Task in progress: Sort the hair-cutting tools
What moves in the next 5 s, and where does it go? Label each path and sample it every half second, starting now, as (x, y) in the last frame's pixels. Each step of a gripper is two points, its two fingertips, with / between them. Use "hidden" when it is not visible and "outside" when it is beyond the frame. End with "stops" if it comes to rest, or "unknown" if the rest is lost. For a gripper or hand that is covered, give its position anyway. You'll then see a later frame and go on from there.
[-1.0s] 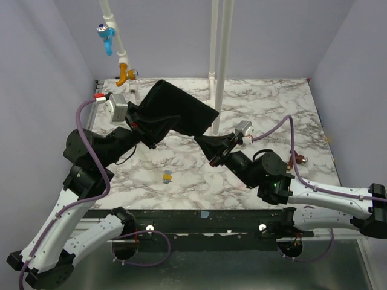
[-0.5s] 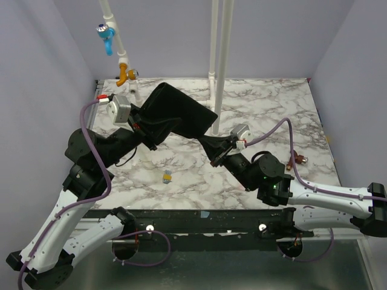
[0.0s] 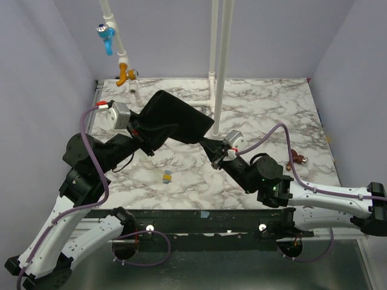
black zippered case: (175, 117) (179, 137) (179, 149) (173, 140) (169, 131) (169, 130) (169, 128) (168, 133) (165, 135) (162, 131) (165, 126)
robot's left gripper: (175, 121)/(176, 123) (178, 131)/(180, 132) (180, 153)/(181, 154) (170, 137)/(171, 138) (169, 133)/(170, 135) (171, 132)/(172, 134) (170, 132)/(171, 134) (170, 133)/(171, 134) (169, 141)/(170, 143) (161, 132)/(162, 134) (166, 127)/(167, 129)
robot's right gripper: (201, 135)/(201, 135) (208, 137)/(208, 137) (222, 129)/(234, 122) (204, 160)/(212, 149) (193, 158)/(199, 148) (188, 156)/(192, 150) (190, 152)/(190, 152) (197, 146)/(197, 146) (212, 133)/(214, 132) (193, 156)/(200, 146) (186, 153)/(192, 142)

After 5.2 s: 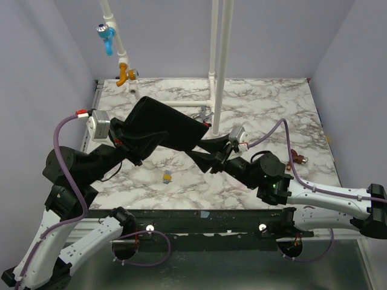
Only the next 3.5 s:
black zippered case: (166, 124) (166, 123) (166, 126) (174, 135) (188, 145) (202, 155) (206, 160) (207, 164)
robot's left gripper: (166, 127)/(168, 129) (167, 127)/(168, 129) (168, 129)/(169, 131) (168, 135)/(169, 137) (186, 149)/(187, 149) (202, 157)/(203, 157) (190, 160)/(204, 158) (151, 159)/(169, 152)
robot's right gripper: (186, 150)/(192, 141) (187, 145)/(187, 144) (194, 140)/(194, 140) (201, 137)/(204, 134) (220, 151)/(240, 144) (224, 161)/(243, 157) (226, 164)/(244, 160) (232, 165)/(250, 163)

